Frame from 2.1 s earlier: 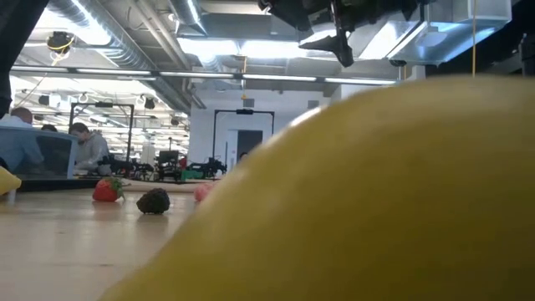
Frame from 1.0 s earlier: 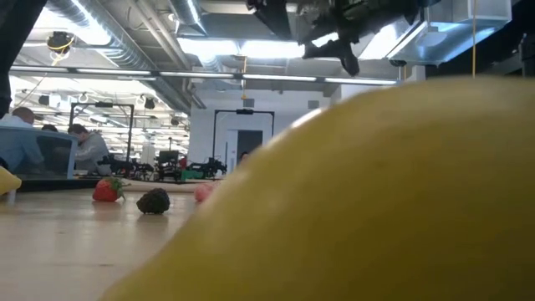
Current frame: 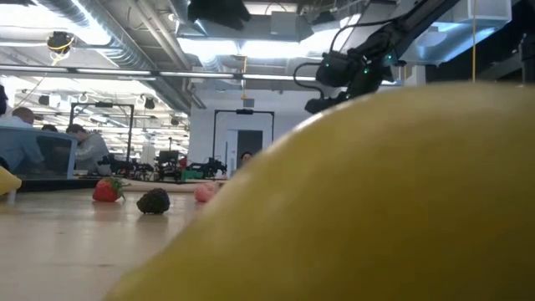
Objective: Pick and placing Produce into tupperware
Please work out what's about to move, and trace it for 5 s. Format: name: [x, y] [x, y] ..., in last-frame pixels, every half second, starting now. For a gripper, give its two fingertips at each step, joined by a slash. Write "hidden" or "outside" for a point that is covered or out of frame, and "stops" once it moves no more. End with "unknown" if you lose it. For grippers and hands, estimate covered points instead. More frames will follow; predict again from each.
pink berry: [206, 192] [206, 192] [206, 192] [206, 192] [206, 192] [206, 192] [204, 192] [202, 192] [213, 174] [249, 88] [255, 42]
robot's left gripper: [243, 30]/[249, 22] [244, 50]/[249, 44] [243, 51]/[248, 42] [217, 112]/[226, 108] [212, 150]/[226, 145] [204, 168]/[225, 161] [192, 199]/[212, 197] [193, 202]/[207, 202] [203, 200]/[209, 200] [251, 77]/[253, 75] [257, 46]/[259, 45]
robot's right gripper: [318, 159]/[326, 162] [317, 148]/[328, 154] [328, 97]/[334, 107] [342, 110]/[344, 120] [343, 120]/[347, 130] [338, 117]/[342, 127] [337, 116]/[341, 126] [337, 116]/[341, 126] [337, 116]/[341, 126] [303, 79]/[312, 99] outside/[278, 26]

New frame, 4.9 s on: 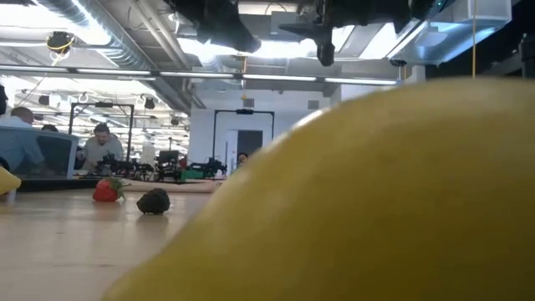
pink berry: [254, 44] [260, 31] [266, 18] [275, 13] [278, 10] [280, 9] [280, 8] [293, 51] [307, 94] hidden hidden
robot's left gripper: [254, 51]/[257, 49] [261, 38]/[264, 36] [266, 27]/[269, 24] [277, 23]/[279, 21] [280, 15]/[282, 13] [279, 16]/[282, 14] [279, 15]/[282, 13] [278, 17]/[284, 12] [260, 56]/[272, 44] [263, 54]/[275, 40] [263, 55]/[275, 40]
robot's right gripper: outside/[278, 25] [276, 3]/[277, 29] outside/[277, 34] outside/[276, 24] outside/[276, 27] outside/[275, 23] outside/[276, 12] outside/[276, 10] [304, 93]/[307, 98] [337, 149]/[341, 152] [333, 159]/[343, 163]

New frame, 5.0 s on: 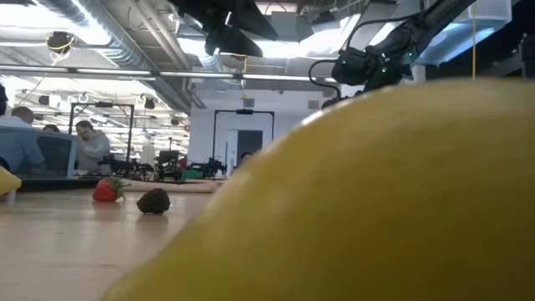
robot's left gripper: [263, 55]/[275, 40] [263, 55]/[275, 39] [269, 45]/[280, 27] outside outside outside stops
robot's right gripper: [333, 159]/[343, 163] [316, 114]/[329, 126] [314, 43]/[315, 65] [309, 38]/[307, 64] [319, 100]/[318, 120] [267, 196]/[278, 203] [265, 240]/[279, 229] [277, 256]/[285, 245] [282, 256]/[288, 250] [278, 196]/[281, 197] [302, 109]/[306, 112]

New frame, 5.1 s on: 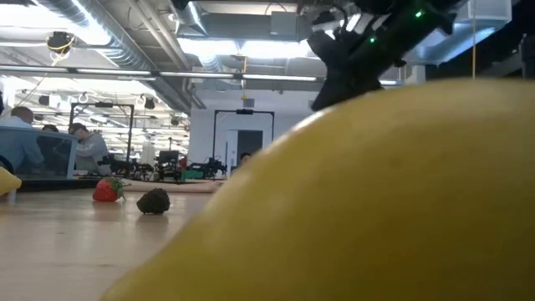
dark blackberry: [153, 201] [153, 201] [153, 201] [153, 201] [153, 201] [153, 201] [153, 201] [153, 200] [153, 194] [154, 188] [177, 159]
robot's left gripper: outside outside outside outside outside [200, 38]/[191, 16] [185, 117]/[175, 109] [166, 187]/[154, 180] [155, 222]/[146, 228] [151, 225]/[147, 228] [203, 145]/[202, 143]
robot's right gripper: [312, 111]/[316, 114] [335, 143]/[339, 145] [346, 149]/[351, 151] [344, 148]/[351, 151] [339, 145]/[352, 150] [300, 100]/[305, 112] [299, 97]/[303, 107] [301, 100]/[304, 109] [303, 103]/[306, 111] [304, 104]/[307, 112] [303, 100]/[312, 117]

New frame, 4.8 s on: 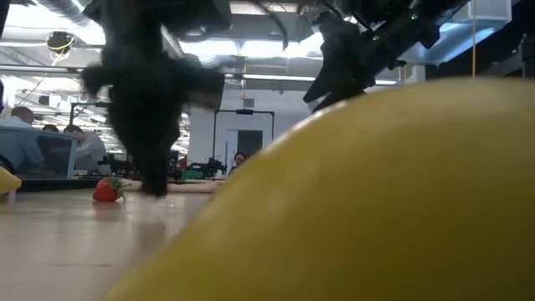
dark blackberry: [154, 185] [211, 120] [268, 55] [275, 45] [279, 38] [283, 30] [284, 27] [284, 26] [285, 25] stops
robot's left gripper: [162, 199]/[159, 200] [250, 78]/[251, 76] [273, 59]/[276, 58] [278, 51]/[281, 49] [284, 40]/[287, 38] [286, 34]/[289, 32] [286, 33]/[289, 31] [286, 33]/[289, 31] [288, 30]/[290, 28] [289, 26]/[292, 25] [289, 25]/[292, 23]
robot's right gripper: [302, 103]/[310, 116] [297, 72]/[304, 95] [283, 33]/[285, 63] [279, 35]/[284, 71] [276, 22]/[279, 58] [276, 16]/[277, 41] [277, 21]/[277, 32] [277, 19]/[277, 34] [277, 17]/[277, 34] stops

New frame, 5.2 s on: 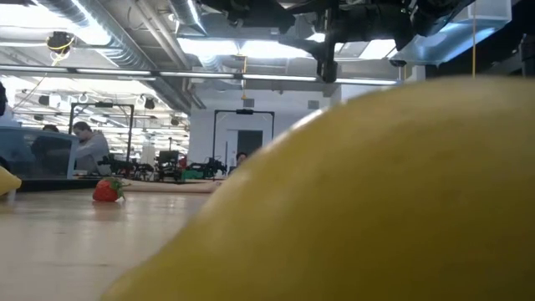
dark blackberry: [287, 21] [288, 23] [288, 35] [303, 75] [311, 91] [312, 72] [313, 53] [318, 59] hidden hidden hidden
robot's left gripper: [289, 25]/[292, 23] [288, 27]/[292, 25] [289, 21]/[294, 18] [279, 43]/[283, 40] [275, 51]/[280, 47] [233, 99]/[229, 88] [179, 120]/[167, 105] stops
robot's right gripper: [277, 12]/[277, 40] [277, 19]/[277, 31] [279, 37]/[279, 44] [298, 97]/[299, 100] [302, 102]/[303, 105] [294, 68]/[295, 80] outside/[286, 25] [327, 103]/[314, 117] [288, 203]/[280, 196] [295, 243]/[286, 228] [297, 244]/[289, 231]

